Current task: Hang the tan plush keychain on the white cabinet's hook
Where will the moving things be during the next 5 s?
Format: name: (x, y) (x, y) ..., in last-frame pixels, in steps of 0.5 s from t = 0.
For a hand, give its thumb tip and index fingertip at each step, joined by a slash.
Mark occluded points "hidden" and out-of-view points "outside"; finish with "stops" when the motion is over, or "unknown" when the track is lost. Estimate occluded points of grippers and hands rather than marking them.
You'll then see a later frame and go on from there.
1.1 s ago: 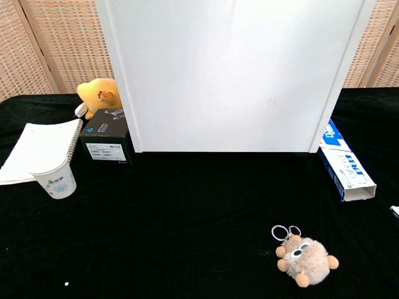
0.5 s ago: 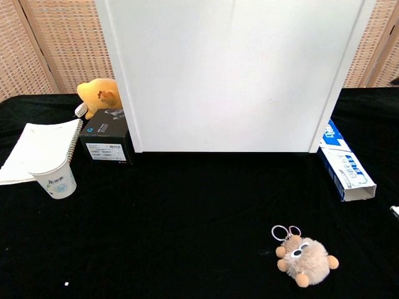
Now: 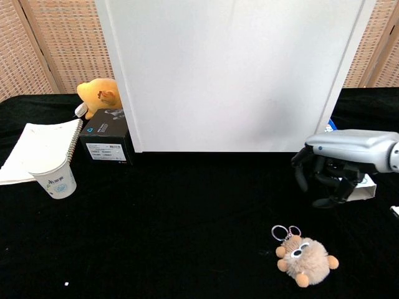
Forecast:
tan plush keychain: (305, 259) (305, 259) (305, 259) (305, 259) (305, 259) (304, 259) (287, 230) (264, 186) (272, 117) (277, 60) (266, 36)
five-fingered robot hand: (314, 204)/(305, 190) (287, 215)/(283, 209) (283, 226)/(278, 221) (278, 230)/(274, 224) (277, 228)/(275, 224) (273, 222)/(272, 218) (268, 195)/(267, 191) (264, 156)/(262, 151) (272, 67)/(270, 62) (281, 8)/(279, 2) outside

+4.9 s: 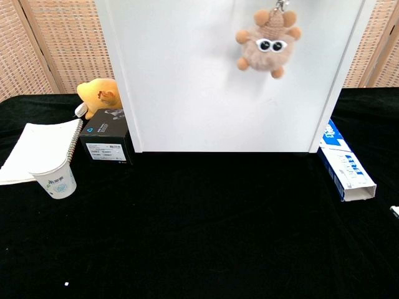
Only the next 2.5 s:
tan plush keychain: (269, 39) (256, 29) (228, 28) (233, 38) (235, 47) (235, 52)

